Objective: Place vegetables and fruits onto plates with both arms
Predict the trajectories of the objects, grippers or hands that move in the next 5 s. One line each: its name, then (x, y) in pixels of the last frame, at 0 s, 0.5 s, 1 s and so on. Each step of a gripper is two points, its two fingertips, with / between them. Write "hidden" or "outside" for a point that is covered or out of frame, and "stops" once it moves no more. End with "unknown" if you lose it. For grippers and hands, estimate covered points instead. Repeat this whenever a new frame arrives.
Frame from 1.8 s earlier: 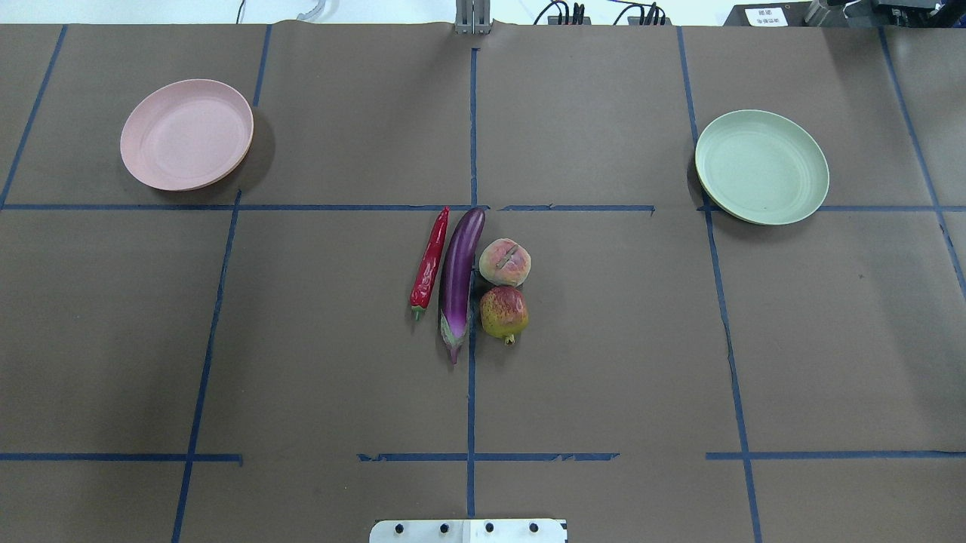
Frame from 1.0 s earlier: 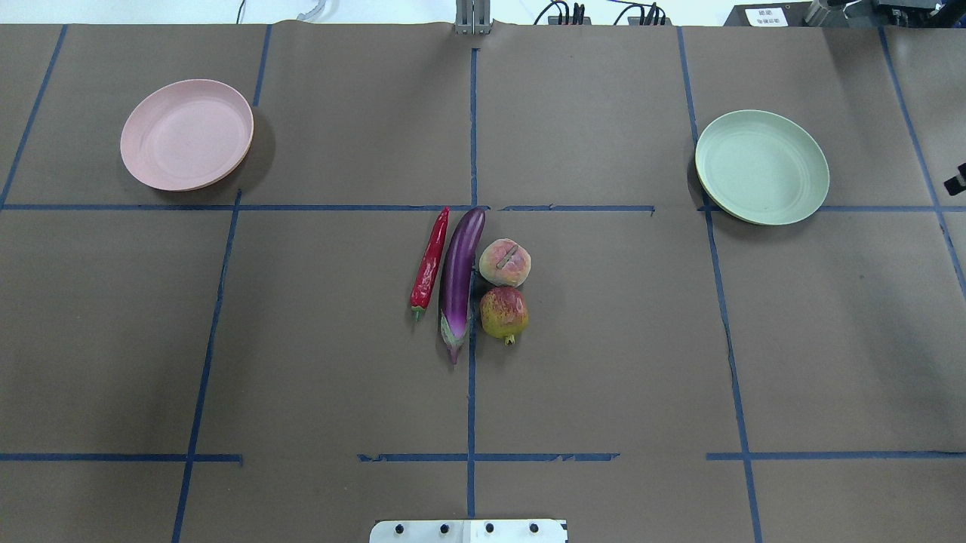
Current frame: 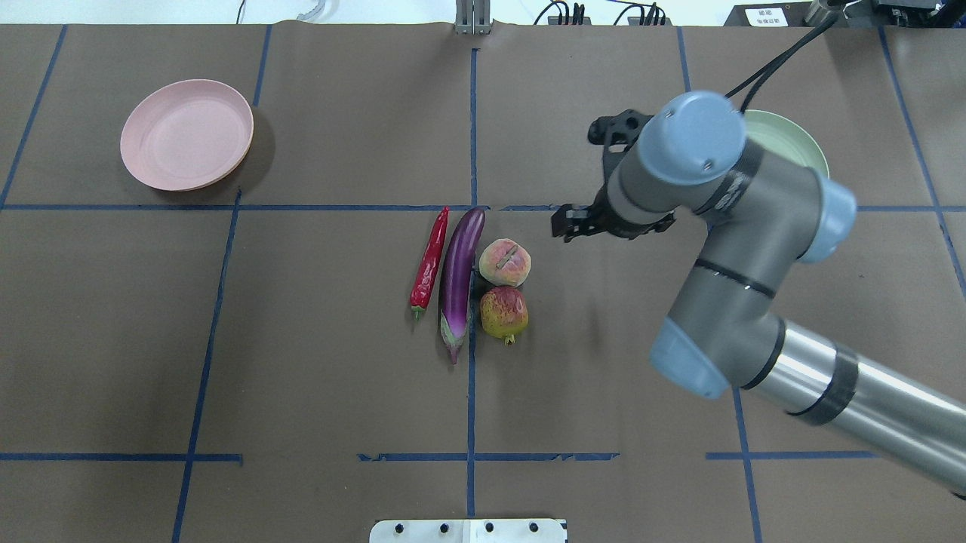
red-green pomegranate: (504, 312) (504, 312) (505, 311) (510, 303) (534, 277) (651, 187) (758, 152) (778, 167) (779, 174) stops
robot's right gripper: (572, 236)/(630, 232) (483, 281)/(541, 281) (474, 299)/(531, 298) (479, 310)/(529, 308) (500, 273)/(548, 270) (631, 172)/(677, 163) (735, 150)/(775, 140) (760, 165)/(800, 156) (714, 144)/(764, 133) (568, 163)/(623, 162) (474, 224)/(530, 224)

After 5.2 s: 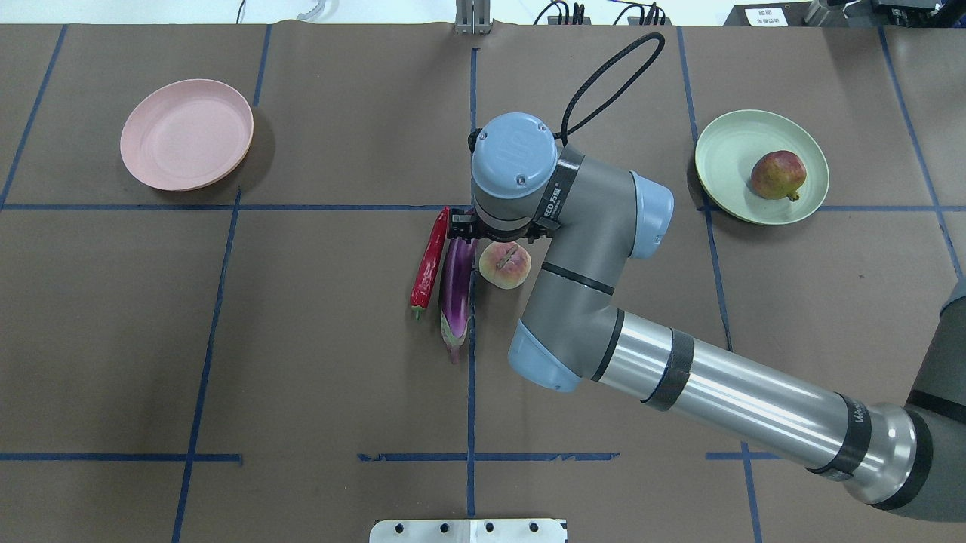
pale pink peach: (504, 262) (507, 264) (514, 250) (535, 210) (611, 165) (749, 120) (753, 138) (735, 155) stops
robot's left gripper: outside outside outside outside outside outside outside outside outside outside (139, 168)/(193, 180)
robot's right gripper: (470, 239)/(527, 238) (483, 259)/(538, 256) (478, 276)/(533, 272) (488, 253)/(534, 250) (584, 155)/(631, 148) (724, 134)/(767, 121) (730, 151)/(776, 136) (742, 136)/(794, 121) (877, 99)/(932, 86) outside outside

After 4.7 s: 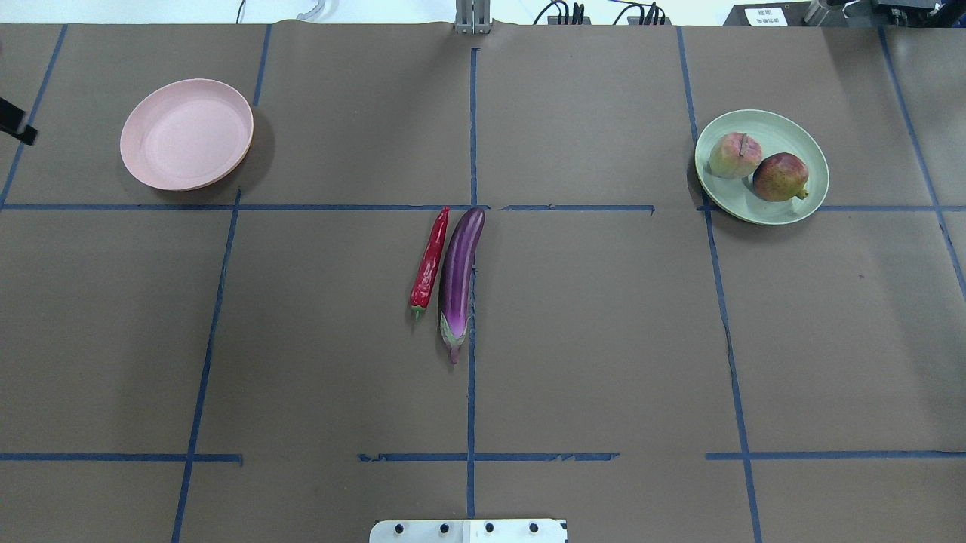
purple eggplant: (459, 281) (459, 281) (459, 281) (459, 281) (459, 281) (445, 243) (366, 177) (248, 116) (209, 120) (190, 127) (196, 128)
robot's left gripper: outside/(33, 142) (197, 185)/(252, 196) (358, 253)/(415, 258) (435, 284)/(488, 285) (438, 291)/(480, 291) (446, 265)/(467, 265) (348, 178)/(369, 176) (233, 128)/(251, 130) (196, 135)/(217, 137) (188, 132)/(242, 133) (278, 155)/(333, 150)

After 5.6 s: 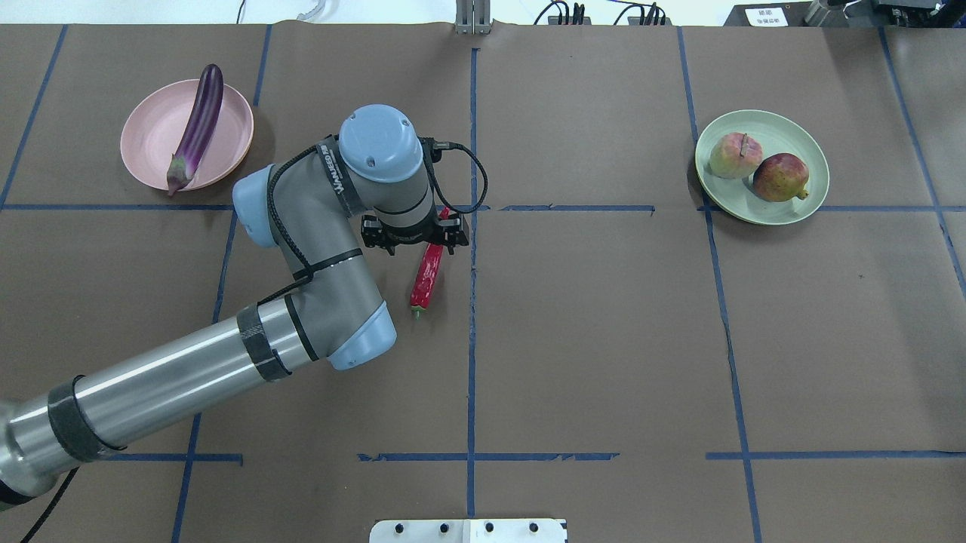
red chili pepper: (429, 264) (429, 264) (399, 228) (366, 187) (286, 164) (205, 141) (144, 124) stops
robot's left gripper: (394, 251)/(448, 250) (406, 292)/(456, 294) (417, 290)/(441, 291) (357, 223)/(374, 223) (219, 124)/(237, 125) (144, 109)/(163, 113) (120, 110)/(176, 122) (38, 103)/(95, 117) outside outside outside

